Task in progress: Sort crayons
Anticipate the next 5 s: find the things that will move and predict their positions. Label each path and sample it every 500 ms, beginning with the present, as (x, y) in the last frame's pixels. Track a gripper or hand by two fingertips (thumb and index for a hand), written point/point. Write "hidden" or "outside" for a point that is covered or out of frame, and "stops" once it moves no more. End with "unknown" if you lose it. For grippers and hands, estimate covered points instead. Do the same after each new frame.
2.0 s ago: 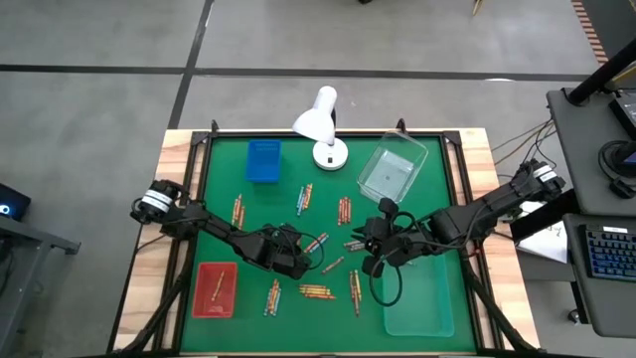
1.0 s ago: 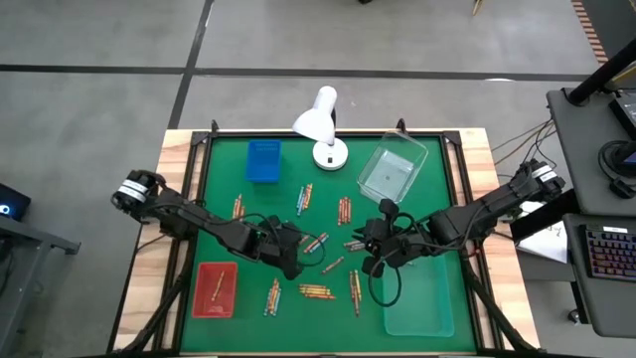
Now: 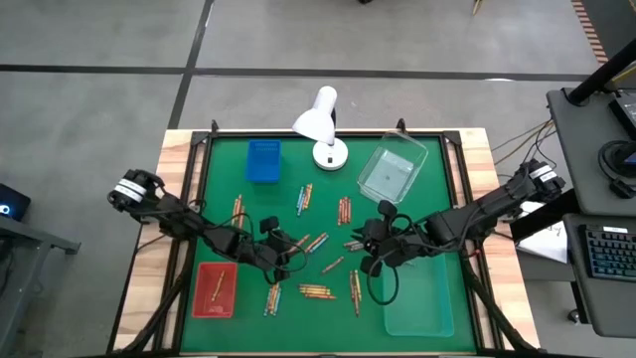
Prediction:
orange crayon: (300, 243) (300, 243) (300, 243) (302, 246) (302, 240) (303, 235) (303, 230) (316, 231) (327, 232) (333, 227) (339, 210)
blue crayon: (319, 244) (319, 244) (319, 244) (328, 253) (331, 255) (334, 257) stops
robot's left gripper: (297, 241)/(299, 250) (296, 241)/(299, 251) (296, 242)/(298, 250) (296, 246)/(296, 246) (292, 239)/(292, 239) (297, 228)/(297, 228) (302, 231)/(302, 231) (315, 233)/(315, 233) (327, 232)/(327, 232) stops
robot's right gripper: (352, 235)/(353, 232) (352, 235)/(353, 232) (351, 235)/(352, 232) (350, 235)/(352, 232) (350, 236)/(352, 232) (343, 239)/(343, 235) (334, 239)/(334, 235) (332, 235)/(332, 226) (331, 239)/(331, 225) (331, 232)/(330, 225) (330, 228)/(330, 227)

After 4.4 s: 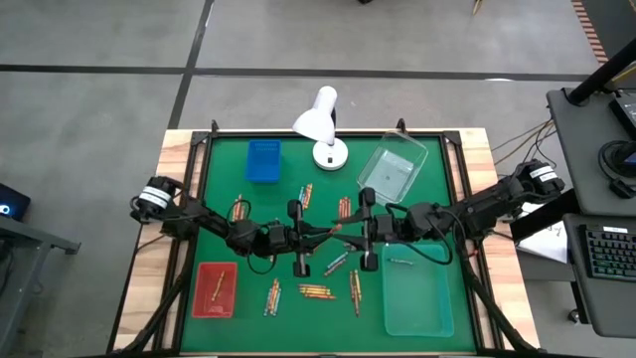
orange crayon: (332, 231) (338, 213) (344, 196) (348, 185) hidden hidden hidden (394, 166) stops
robot's left gripper: (331, 231)/(331, 232) (331, 228)/(331, 233) (315, 216)/(317, 226) (278, 193)/(281, 202) (259, 184)/(262, 193) (254, 177)/(258, 186) (256, 179)/(260, 188) (262, 183)/(266, 193) (286, 199)/(290, 208) (280, 202)/(284, 211) (247, 213)/(253, 220)
robot's right gripper: (331, 233)/(330, 223) (330, 229)/(330, 228) (335, 206)/(335, 205) (359, 167)/(359, 166) (389, 144)/(390, 144) (392, 153)/(393, 152) (391, 155)/(392, 153) (391, 153)/(392, 151) (377, 163)/(379, 161) (356, 200)/(357, 198) (351, 216)/(352, 214)

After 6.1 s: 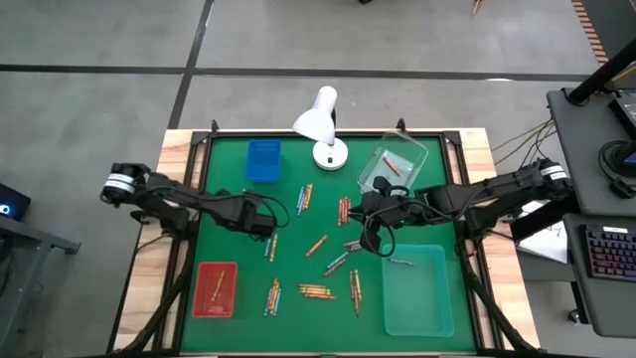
human hand: outside (96, 190)/(101, 182) (81, 115)/(94, 121) outside outside outside outside outside outside outside outside

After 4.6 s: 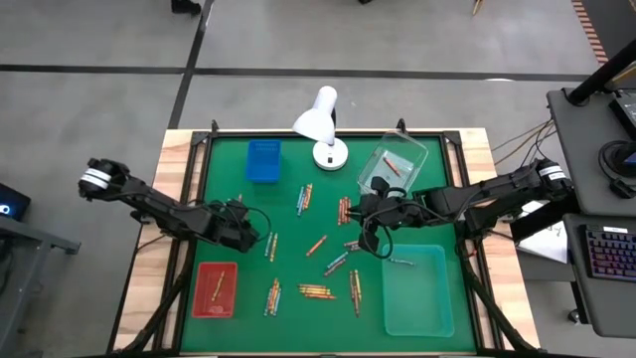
robot's left gripper: (242, 216)/(248, 221) (245, 220)/(246, 220) (262, 214)/(262, 214) (280, 216)/(280, 216) (287, 220)/(287, 220) (292, 224)/(292, 224) stops
robot's right gripper: (346, 214)/(347, 211) (346, 214)/(347, 211) (346, 215)/(347, 212) (334, 216)/(335, 213) (309, 222)/(309, 219) (296, 226)/(296, 223) (294, 217)/(295, 214) (293, 218)/(294, 214) (295, 216)/(296, 215) (294, 220)/(297, 210) (291, 220)/(294, 207)

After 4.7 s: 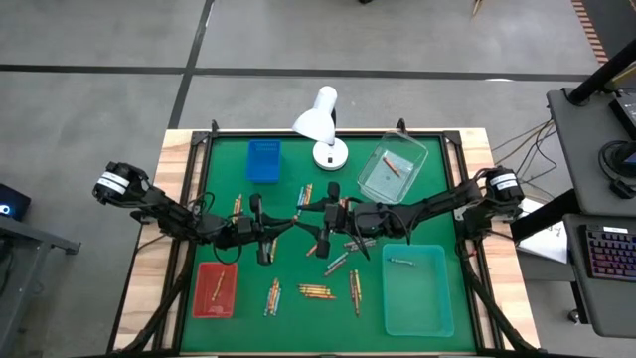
red-orange crayon: (287, 221) (287, 220) (288, 217) (297, 209) (304, 204) hidden hidden (388, 176) hidden hidden (378, 181)
robot's left gripper: (292, 223)/(292, 223) (293, 222)/(293, 222) (293, 219)/(293, 219) (293, 215)/(294, 221) (290, 206)/(294, 219) (290, 200)/(295, 212) (292, 202)/(296, 214) (292, 203)/(296, 214) (283, 195)/(290, 205) (288, 210)/(292, 219) (291, 241)/(296, 249)
robot's right gripper: (293, 220)/(296, 207) (290, 218)/(293, 206) (290, 212)/(291, 211) (292, 211)/(292, 211) (329, 187)/(329, 187) (385, 162)/(385, 162) (392, 157)/(394, 156) (390, 157)/(394, 154) (386, 154)/(391, 151) (371, 168)/(374, 164) (366, 179)/(369, 175)

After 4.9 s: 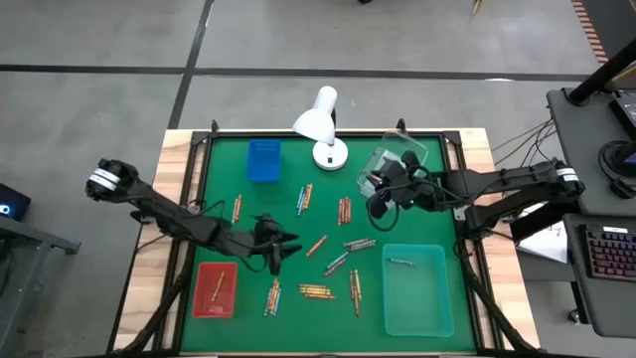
teal crayon: hidden (268, 244) hidden hidden hidden hidden hidden hidden (275, 215) (282, 216) (289, 218)
robot's left gripper: (298, 238)/(301, 246) (266, 237)/(273, 244) (263, 236)/(271, 244) (262, 236)/(269, 243) (264, 237)/(268, 241) (262, 233)/(263, 233) (265, 225)/(265, 225) (274, 217)/(274, 217) (281, 211)/(281, 211) (295, 218)/(295, 218) (298, 217)/(298, 217)
robot's right gripper: (367, 177)/(370, 173) (363, 181)/(366, 178) (362, 182)/(365, 178) (362, 182)/(365, 178) (362, 182)/(365, 179) (363, 183)/(366, 180) (363, 183)/(366, 181) (358, 184)/(361, 181) (334, 197)/(334, 194) (310, 209)/(310, 202) (300, 220)/(300, 206)

